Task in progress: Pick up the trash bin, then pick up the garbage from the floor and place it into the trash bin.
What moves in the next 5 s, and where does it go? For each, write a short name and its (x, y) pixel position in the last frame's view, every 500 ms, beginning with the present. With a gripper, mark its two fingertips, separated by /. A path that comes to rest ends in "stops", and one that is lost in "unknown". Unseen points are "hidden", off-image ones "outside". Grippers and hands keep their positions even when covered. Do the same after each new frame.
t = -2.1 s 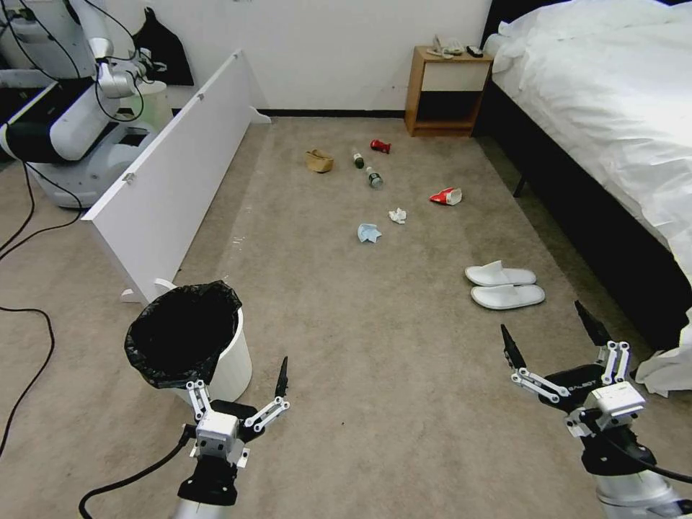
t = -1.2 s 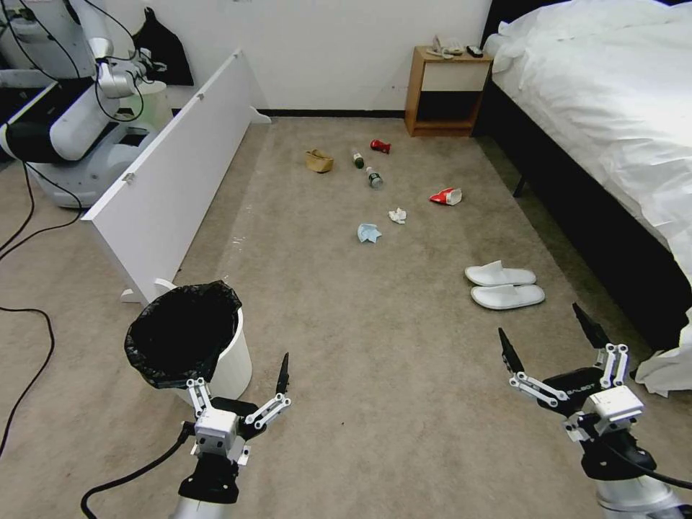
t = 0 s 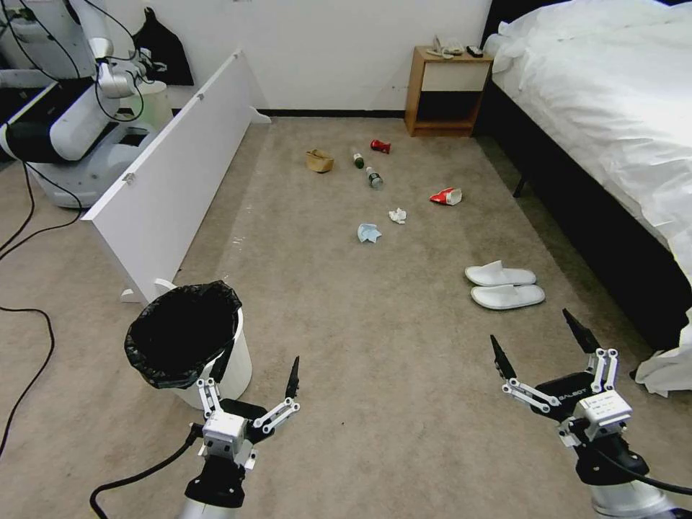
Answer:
white trash bin with black liner: (190, 344) (204, 343) (258, 346) (256, 346) (279, 346) (304, 345) (296, 350) (272, 373) (249, 397) stops
robot's left gripper: (232, 347)/(298, 363) (231, 348)/(296, 363) (229, 348)/(294, 362) (230, 349)/(295, 363) (231, 349)/(295, 364) (232, 351)/(296, 365) (232, 351)/(295, 365) (231, 351)/(295, 365) (211, 346)/(275, 355) (179, 335)/(245, 340) (177, 336)/(236, 335)
robot's right gripper: (567, 316)/(495, 341) (566, 317)/(495, 340) (567, 315)/(496, 338) (566, 315)/(495, 339) (566, 314)/(495, 339) (571, 312)/(499, 335) (568, 312)/(498, 334) (571, 311)/(500, 333) (573, 310)/(501, 333) (579, 302)/(508, 323) (593, 297)/(525, 314)

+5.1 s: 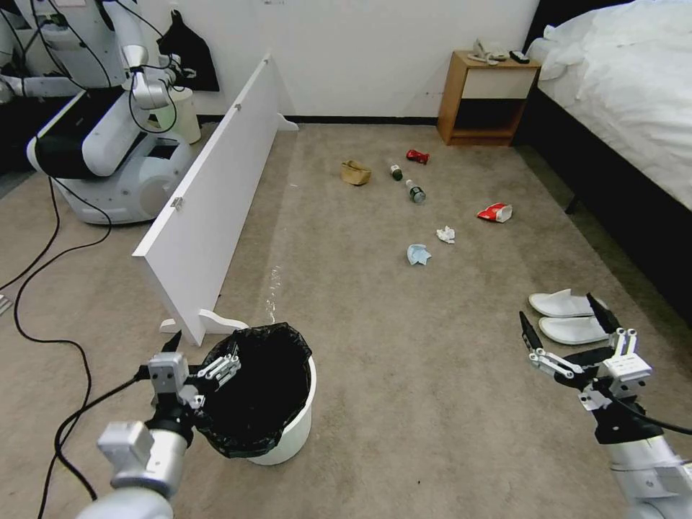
robot's left gripper: (180, 338)/(237, 336) (195, 338)/(244, 334) (178, 349)/(229, 340) (178, 364)/(229, 353) (187, 372)/(235, 361) (183, 373)/(231, 361) (187, 381)/(234, 369) (188, 385)/(233, 371) (194, 387)/(236, 373) (207, 385)/(229, 378) (219, 387)/(220, 387)
robot's right gripper: (590, 301)/(523, 317) (580, 321)/(517, 337) (571, 322)/(510, 340) (567, 321)/(507, 338) (569, 324)/(508, 340) (568, 326)/(507, 342) (567, 327)/(506, 343) (566, 327)/(506, 342) (566, 327)/(506, 341) stops

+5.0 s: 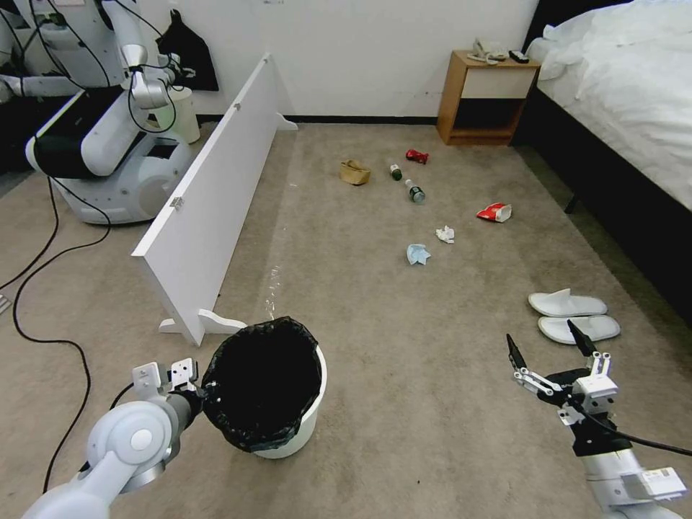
white trash bin with black liner: (265, 387) (268, 387) (275, 383) (286, 376) (302, 367) (319, 366) (325, 369) (324, 364) (322, 359) stops
robot's left gripper: (219, 387)/(220, 387) (220, 388)/(221, 387) (228, 384)/(229, 384) (241, 379)/(242, 379) (256, 360)/(257, 360) (269, 356)/(270, 356) (269, 358)/(270, 357) (269, 355)/(270, 355) (265, 343)/(266, 343) stops
robot's right gripper: (571, 326)/(510, 339) (572, 325)/(511, 338) (573, 324)/(512, 337) (578, 321)/(516, 334) (580, 321)/(517, 334) (582, 318)/(517, 332) (582, 320)/(517, 334) (585, 319)/(518, 333) stops

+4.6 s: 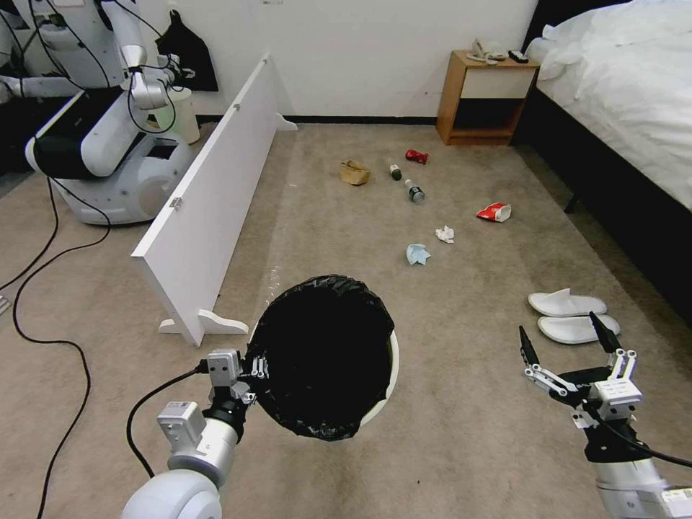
robot's right gripper: (593, 319)/(523, 332) (589, 320)/(520, 333) (586, 320)/(518, 334) (583, 320)/(516, 334) (583, 320)/(516, 334) (582, 320)/(516, 334) (577, 322)/(512, 337) stops

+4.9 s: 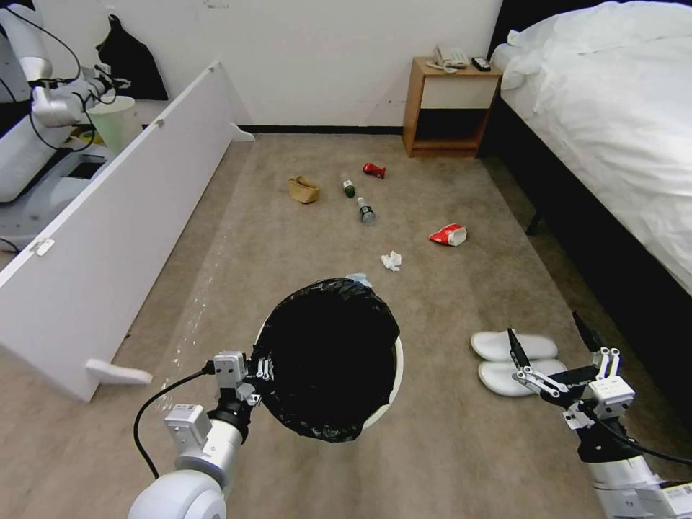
white trash bin with black liner: (328, 360) (328, 361) (328, 362) (329, 363) (329, 364) (321, 359) (316, 348) stops
robot's left gripper: (271, 341)/(272, 341) (270, 340)/(271, 340) (270, 341)/(271, 341) (272, 342)/(273, 342) (273, 344)/(274, 344) (263, 341)/(264, 341) (260, 331)/(261, 331) (257, 329)/(258, 329) (259, 331)/(260, 331) stops
robot's right gripper: (577, 318)/(512, 334) (578, 318)/(513, 333) (579, 317)/(514, 333) (579, 315)/(515, 331) (576, 318)/(514, 335) (569, 319)/(514, 337) (550, 321)/(510, 352) (535, 324)/(513, 366) (535, 342)/(528, 387) (552, 374)/(546, 417) (564, 377)/(559, 419)

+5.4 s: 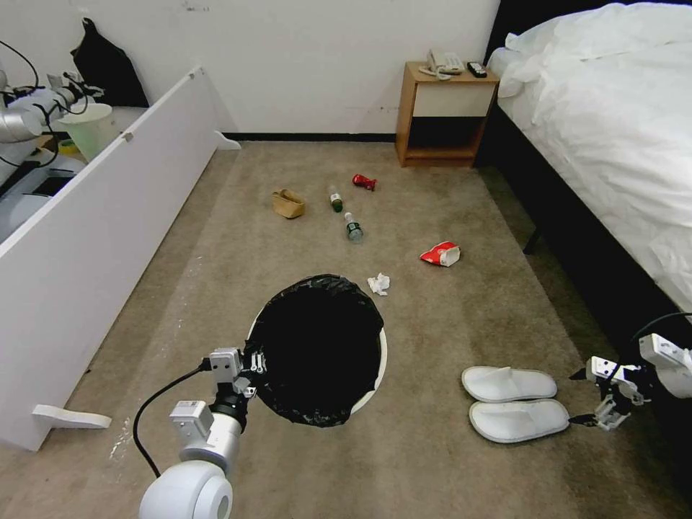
white trash bin with black liner: (316, 350) (316, 352) (314, 353) (311, 353) (309, 353) (307, 354) (305, 356) stops
robot's left gripper: (261, 335)/(262, 335) (262, 337)/(263, 337) (261, 339)/(262, 339) (258, 340)/(259, 340) (256, 340)/(257, 340) (254, 341)/(255, 341) (253, 342)/(254, 342) stops
robot's right gripper: (573, 378)/(571, 420) (576, 371)/(574, 412) (538, 361)/(539, 400) (531, 376)/(534, 414) (523, 372)/(527, 410) (510, 370)/(514, 406) (499, 371)/(503, 407) (498, 375)/(502, 411) (493, 382)/(498, 419) (496, 385)/(502, 422) (503, 386)/(510, 423)

